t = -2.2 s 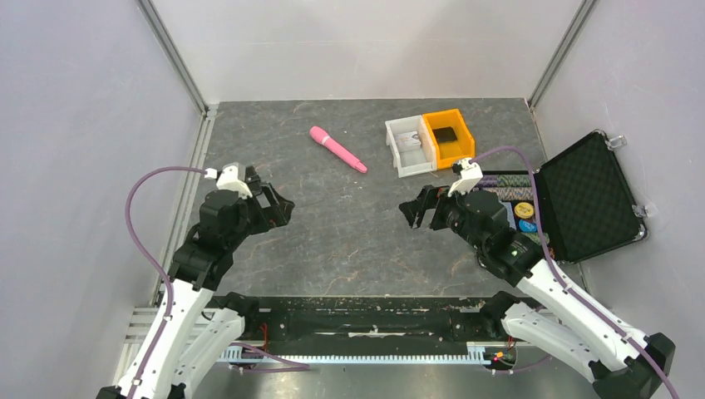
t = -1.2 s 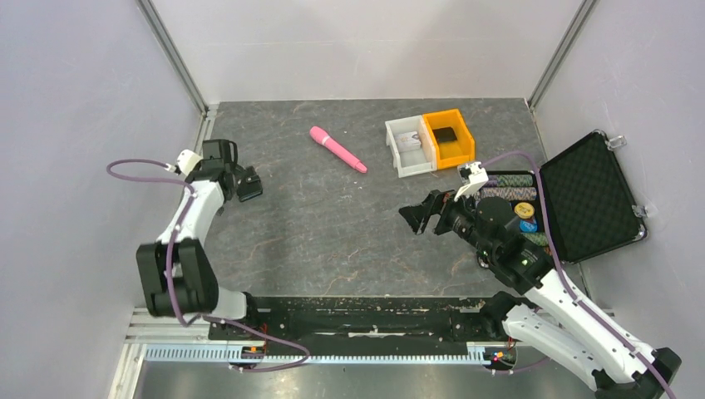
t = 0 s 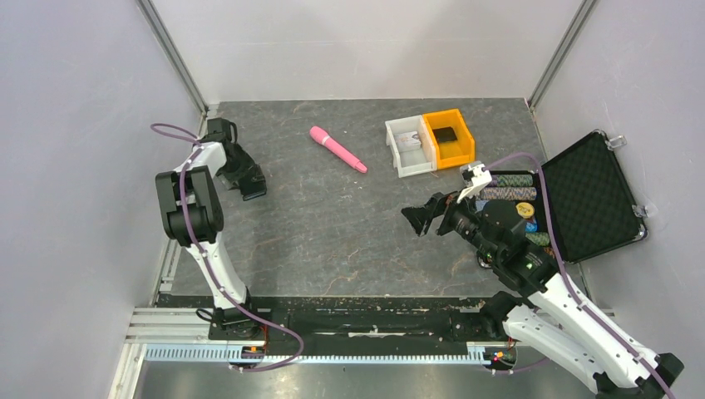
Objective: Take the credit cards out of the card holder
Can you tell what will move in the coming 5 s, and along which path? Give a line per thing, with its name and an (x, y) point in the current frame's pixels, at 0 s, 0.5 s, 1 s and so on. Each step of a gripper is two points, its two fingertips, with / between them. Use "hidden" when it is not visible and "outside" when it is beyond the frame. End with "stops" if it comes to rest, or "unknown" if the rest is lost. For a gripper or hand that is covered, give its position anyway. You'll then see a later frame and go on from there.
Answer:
black card holder: (252, 185) (288, 203) (328, 227) (334, 227) (332, 227) (337, 228) (358, 235) (372, 247) stops
robot's left gripper: (241, 187)/(255, 175) (275, 202)/(289, 194) (321, 240)/(334, 233) (316, 234)/(330, 226) (297, 229)/(307, 219) (313, 225)/(319, 219) (337, 238)/(344, 233) (346, 242)/(353, 237) (329, 232)/(339, 226) (325, 240)/(335, 234) (329, 242)/(338, 237)
robot's right gripper: (403, 208)/(429, 199) (412, 207)/(440, 198) (413, 226)/(440, 218) (408, 229)/(425, 225) (365, 216)/(375, 212) (352, 216)/(361, 211) (364, 230)/(371, 226) (383, 239)/(389, 237) (369, 234)/(376, 230) (370, 239)/(376, 236) (374, 238)/(374, 238)

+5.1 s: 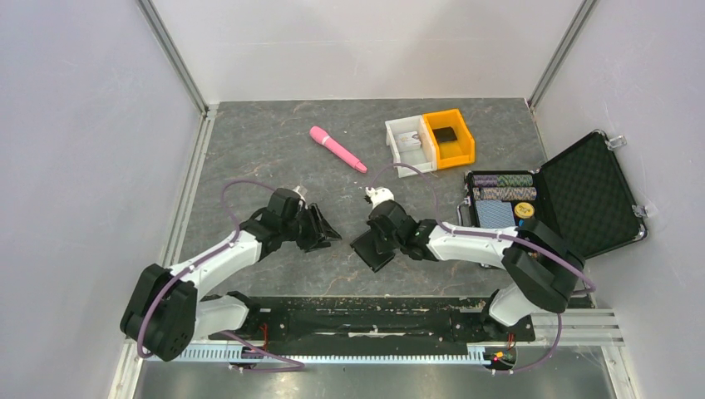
robot's left gripper: (331, 243)/(340, 237) (348, 252)/(356, 248) (357, 259)/(363, 256) (358, 258)/(365, 255) (354, 257)/(365, 252) (345, 245)/(365, 239) (342, 251)/(361, 245) (340, 255)/(356, 250) (338, 256)/(353, 251) (317, 245)/(335, 240) (303, 244)/(322, 238)
robot's right gripper: (375, 240)/(375, 240) (372, 247)/(372, 247) (375, 248)/(375, 248) (381, 244)/(381, 244) (393, 239)/(393, 239) (383, 238)/(383, 238) (381, 234)/(381, 234) (408, 244)/(408, 244) (412, 244)/(420, 243) (375, 240)/(393, 235) (356, 261)/(381, 250)

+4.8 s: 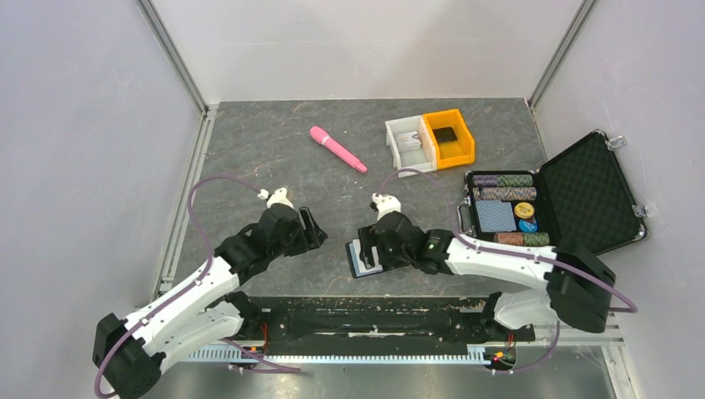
robot's left gripper: (307, 241)/(325, 235) (302, 246)/(321, 240) (302, 247)/(320, 242) (303, 250)/(322, 245) (304, 250)/(322, 244) (303, 251)/(321, 246) (309, 252)/(326, 247) (319, 260)/(335, 255) (329, 259)/(344, 254) stops
robot's right gripper: (362, 255)/(386, 246) (356, 264)/(380, 253) (360, 261)/(376, 255) (364, 258)/(384, 252) (354, 258)/(377, 249) (364, 257)/(377, 252) (373, 256)/(378, 255) (368, 259)/(371, 259) (369, 260)/(371, 260) (370, 257)/(371, 257) (375, 259)/(379, 259)

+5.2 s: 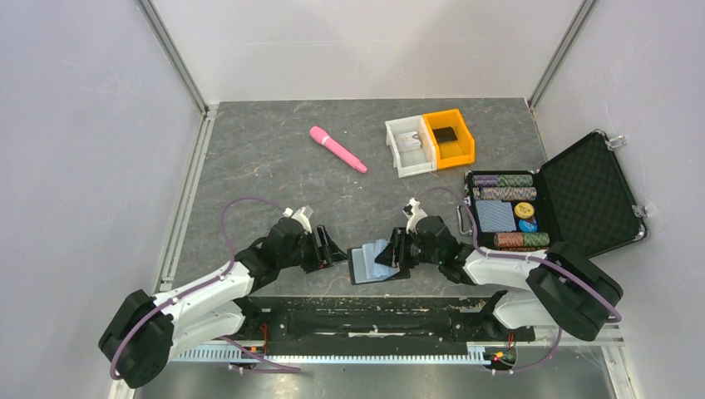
robot's left gripper: (334, 262)/(348, 257) (338, 250)/(352, 246) (311, 242)/(329, 237) (302, 249)/(321, 243) (301, 252)/(320, 247) (303, 256)/(321, 250) (304, 256)/(322, 251) (306, 257)/(324, 252) (309, 257)/(327, 252) (318, 257)/(332, 253) (335, 256)/(342, 255)
robot's right gripper: (376, 260)/(383, 260) (381, 251)/(395, 250) (362, 244)/(381, 239) (359, 258)/(384, 249) (359, 264)/(384, 254) (353, 262)/(377, 253) (352, 263)/(376, 254) (357, 264)/(376, 257) (357, 262)/(371, 257) (364, 260)/(371, 258) (367, 265)/(371, 264)

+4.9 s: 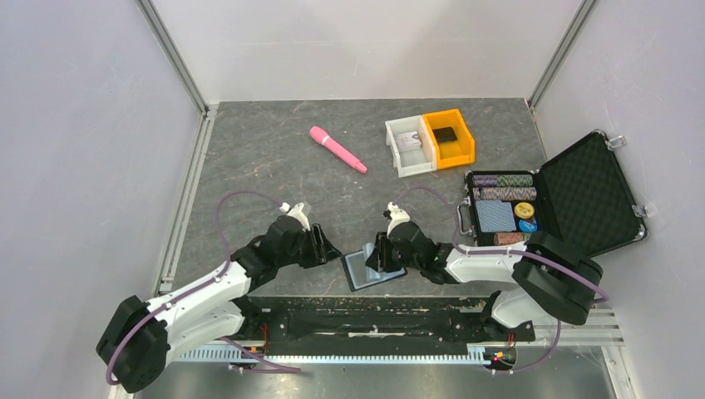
robot's left gripper: (330, 256)/(340, 254) (346, 259)/(347, 259) (358, 257)/(359, 256) (367, 254)/(371, 253) (380, 257)/(384, 256) (367, 248)/(373, 246) (337, 245)/(344, 242) (328, 269)/(337, 265) stops
robot's right gripper: (367, 263)/(372, 262) (368, 268)/(372, 267) (366, 264)/(370, 263) (368, 257)/(385, 252) (381, 249)/(392, 245) (368, 265)/(375, 261) (371, 264)/(376, 262) (374, 262)/(381, 259) (352, 271)/(369, 261) (353, 276)/(367, 266) (354, 273)/(364, 267)

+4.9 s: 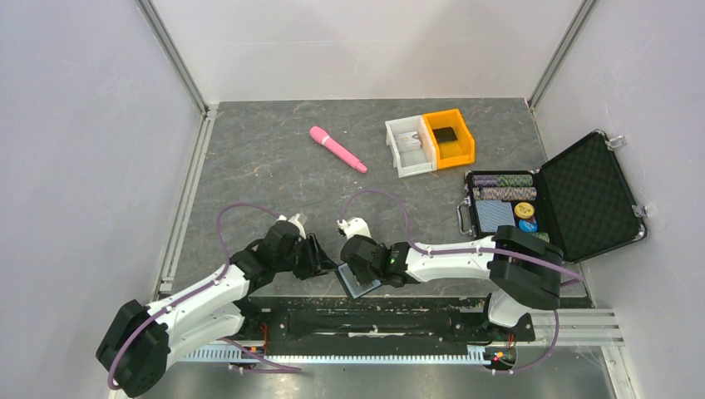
robot's left gripper: (328, 270)/(336, 267) (321, 263)/(330, 259) (315, 264)/(325, 260) (315, 264)/(325, 260) (314, 261)/(325, 256) (312, 259)/(322, 255) (312, 259)/(323, 255) (321, 262)/(331, 257) (321, 255)/(332, 251) (310, 252)/(321, 247) (308, 254)/(320, 249)
robot's right gripper: (355, 272)/(363, 267) (350, 277)/(366, 266) (352, 270)/(363, 264) (361, 260)/(368, 258) (359, 266)/(377, 255) (359, 269)/(377, 257) stops

